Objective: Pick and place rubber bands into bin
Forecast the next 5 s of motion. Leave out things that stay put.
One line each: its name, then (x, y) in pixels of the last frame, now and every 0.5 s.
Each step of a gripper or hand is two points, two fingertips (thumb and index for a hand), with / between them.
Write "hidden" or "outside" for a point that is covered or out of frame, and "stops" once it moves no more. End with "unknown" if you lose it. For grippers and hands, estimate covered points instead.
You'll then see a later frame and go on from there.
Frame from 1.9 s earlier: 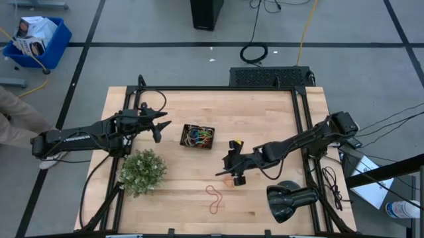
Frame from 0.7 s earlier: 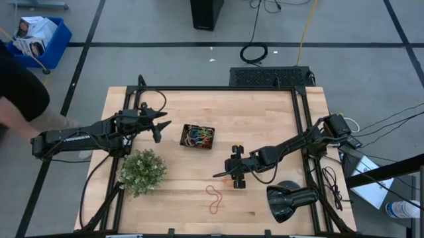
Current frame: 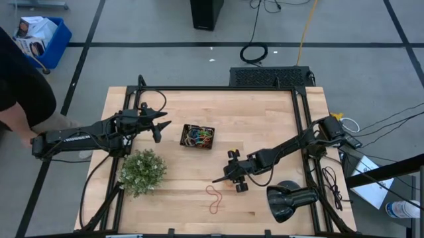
orange rubber band: (228, 182) (227, 182) (225, 176) (214, 157) (202, 140) stops
robot's right gripper: (227, 176)/(226, 170) (226, 177)/(225, 172) (225, 173)/(225, 173) (213, 152)/(213, 152) (199, 126)/(199, 126) (197, 131)/(197, 131) (198, 134)/(198, 134) (197, 135)/(197, 133) (198, 135)/(198, 128) (202, 144)/(202, 136) (210, 169)/(208, 160)

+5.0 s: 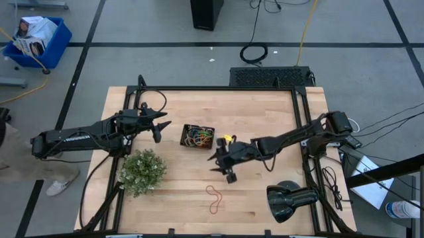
red rubber band: (214, 199) (214, 199) (214, 199) (214, 199) (214, 199) (214, 200) (214, 200) (213, 200) (210, 185) (210, 158) (205, 134)
robot's right gripper: (210, 168)/(208, 159) (213, 177)/(211, 168) (212, 176)/(210, 168) (210, 188)/(207, 180) (209, 190)/(207, 183) (211, 187)/(210, 181) (212, 185)/(212, 183) (211, 183)/(211, 183) (206, 172)/(206, 172) (208, 148)/(208, 148) (205, 124)/(205, 124)

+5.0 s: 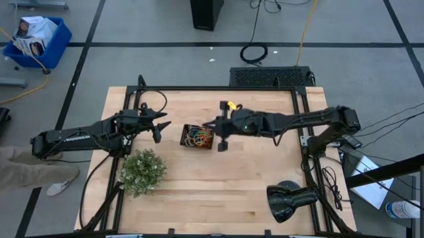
red rubber band: (205, 134) (200, 134) (198, 136) (198, 139) (199, 139) stops
robot's left gripper: (167, 114)/(171, 122) (167, 114)/(171, 122) (167, 114)/(171, 122) (167, 114)/(171, 122) (167, 114)/(171, 122) (167, 114)/(171, 122) (167, 113)/(171, 121) (165, 111)/(169, 118) (154, 108)/(159, 115) (148, 108)/(153, 115) (151, 111)/(156, 118)
robot's right gripper: (205, 124)/(205, 124) (198, 121)/(198, 121) (198, 129)/(198, 129) (199, 132)/(199, 132) (199, 134)/(199, 130) (220, 130)/(220, 122) (260, 131)/(261, 123) (268, 133)/(269, 127) stops

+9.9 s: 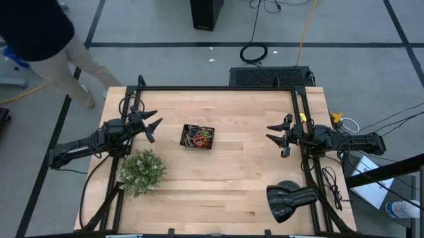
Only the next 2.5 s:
human hand: outside outside (68, 117)/(72, 117) (27, 144)/(24, 152) (7, 163)/(5, 170) outside

